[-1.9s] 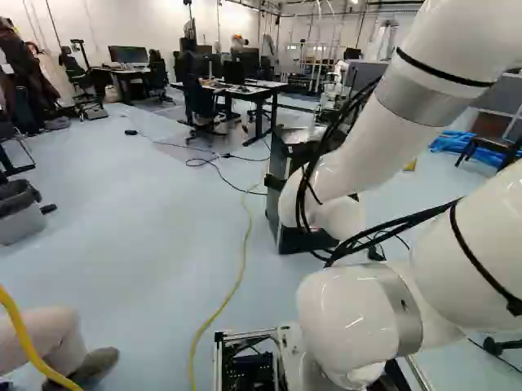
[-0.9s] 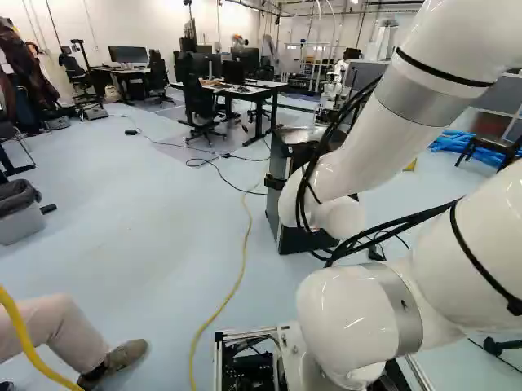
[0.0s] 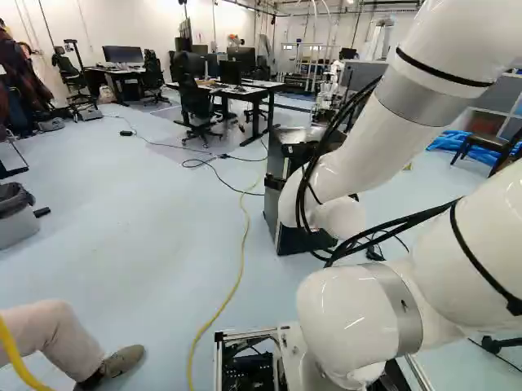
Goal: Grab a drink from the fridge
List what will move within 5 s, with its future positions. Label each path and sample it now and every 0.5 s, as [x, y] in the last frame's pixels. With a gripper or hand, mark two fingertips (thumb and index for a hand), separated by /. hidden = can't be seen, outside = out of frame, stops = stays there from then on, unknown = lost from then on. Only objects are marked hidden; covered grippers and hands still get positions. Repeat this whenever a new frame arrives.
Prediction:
robot's right gripper: [270, 175]/[305, 174] [270, 175]/[305, 174] [270, 175]/[305, 174] [270, 175]/[305, 174] [271, 175]/[307, 174] [269, 173]/[304, 175] [268, 173]/[302, 176] [271, 169]/[304, 174] [277, 168]/[308, 175] [283, 170]/[314, 178] [288, 167]/[317, 177]

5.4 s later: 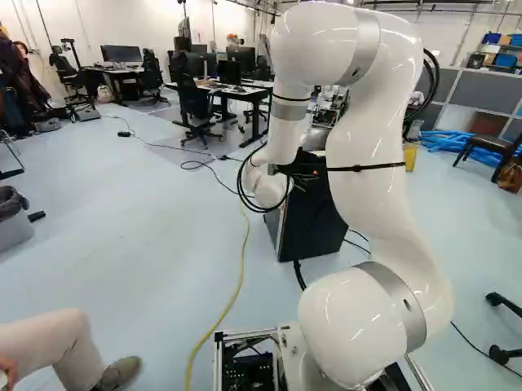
robot's right gripper: [286, 163]/[314, 174] [288, 162]/[315, 172] [291, 161]/[318, 172] [293, 161]/[320, 172] [294, 163]/[321, 174] [295, 164]/[323, 176] [295, 168]/[324, 179] [289, 168]/[318, 178] [283, 165]/[312, 175] stops

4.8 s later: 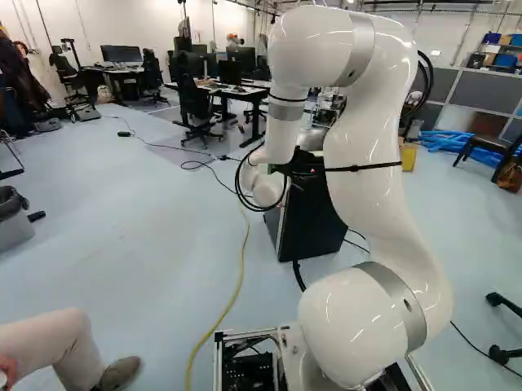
black mini fridge door: [321, 210] [321, 210] [321, 210] [321, 210] [321, 211] [324, 215] [327, 220] [330, 223] stops
robot's right gripper: [284, 162]/[312, 172] [288, 161]/[315, 172] [293, 161]/[319, 173] [295, 161]/[322, 173] [297, 161]/[324, 173] [300, 162]/[327, 175] [302, 166]/[330, 178] [304, 169]/[334, 182] [307, 174]/[338, 186] [312, 178]/[344, 191] [320, 182]/[353, 196]

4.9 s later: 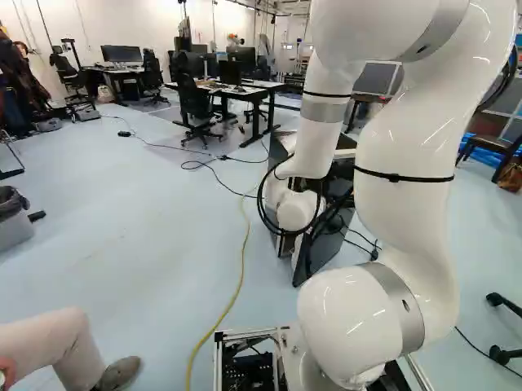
black mini fridge door: [331, 224] [337, 229] [344, 233] [350, 235] [352, 236] [355, 236] [358, 236] [366, 237] [374, 237] [382, 237] [389, 235]
hand on the left: [0, 377]/[7, 387] [0, 377]/[7, 387] [0, 377]/[7, 387] [0, 371]/[8, 381] [0, 355]/[10, 365] [0, 343]/[16, 350] [1, 338]/[27, 339] [4, 339]/[32, 337] [6, 340]/[36, 335] stops
hand on the right: outside outside outside outside outside [1, 370]/[17, 367] [4, 352]/[24, 355] [9, 350]/[29, 353] [13, 347]/[33, 352] stops
robot's right gripper: [318, 181]/[351, 195] [329, 188]/[364, 204] [345, 198]/[381, 219] [361, 208]/[399, 233] [358, 210]/[398, 234] [353, 205]/[392, 227] [361, 201]/[398, 225] [377, 200]/[412, 226] [393, 200]/[426, 227] [406, 199]/[437, 227] [423, 201]/[451, 231]

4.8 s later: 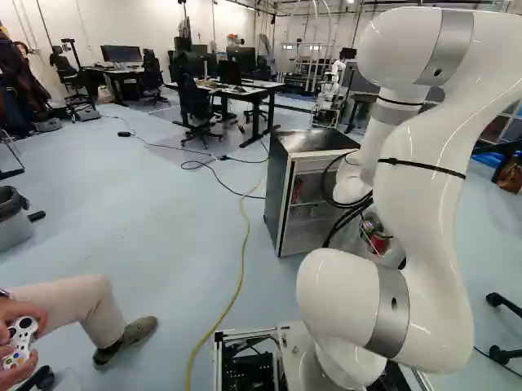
black mini fridge door: [387, 236] [391, 234] [396, 232] [401, 230] stops
hand on the left: [6, 340]/[38, 335] [6, 340]/[39, 335] [7, 340]/[39, 335] [7, 340]/[39, 335] [5, 338]/[38, 336] [3, 336]/[37, 337] [2, 346]/[34, 349] [6, 357]/[37, 360] [35, 359]/[61, 356] [63, 360]/[86, 352] [65, 359]/[87, 351]
hand on the right: [13, 349]/[34, 351] [14, 348]/[35, 351] [15, 346]/[35, 351] [16, 345]/[35, 351] [13, 344]/[34, 352] [11, 342]/[33, 353] [5, 363]/[27, 367] [5, 382]/[28, 380] [33, 374]/[55, 378] [60, 367]/[83, 376] [63, 366]/[87, 373]
robot's right gripper: [416, 199]/[445, 229] [433, 201]/[458, 232] [445, 199]/[468, 231] [455, 196]/[475, 228] [456, 195]/[478, 226] [443, 189]/[474, 217] [425, 184]/[461, 208] [404, 181]/[443, 201] [382, 178]/[421, 192] [361, 176]/[397, 185] [341, 179]/[373, 183]

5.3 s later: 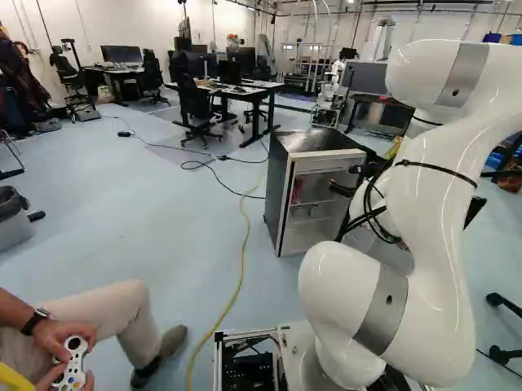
hand on the left: [67, 358]/[88, 350] [64, 362]/[87, 356] [62, 365]/[87, 360] [68, 364]/[90, 359] [74, 363]/[95, 357] [93, 351]/[112, 344] [111, 339]/[129, 332] [126, 330]/[142, 322] outside outside outside
hand on the right: [64, 366]/[89, 371] [60, 373]/[87, 379] [58, 379]/[85, 385] [64, 379]/[88, 384] [70, 376]/[94, 382] [92, 364]/[113, 369] [115, 353]/[132, 355] [135, 342]/[151, 343] [149, 337]/[166, 334] [160, 332]/[179, 327] outside
robot's right gripper: [331, 181]/[360, 182] [320, 185]/[345, 182] [314, 192]/[337, 187] [312, 202]/[334, 198] [309, 205]/[330, 200] [308, 206]/[329, 201] [309, 205]/[327, 201] stops

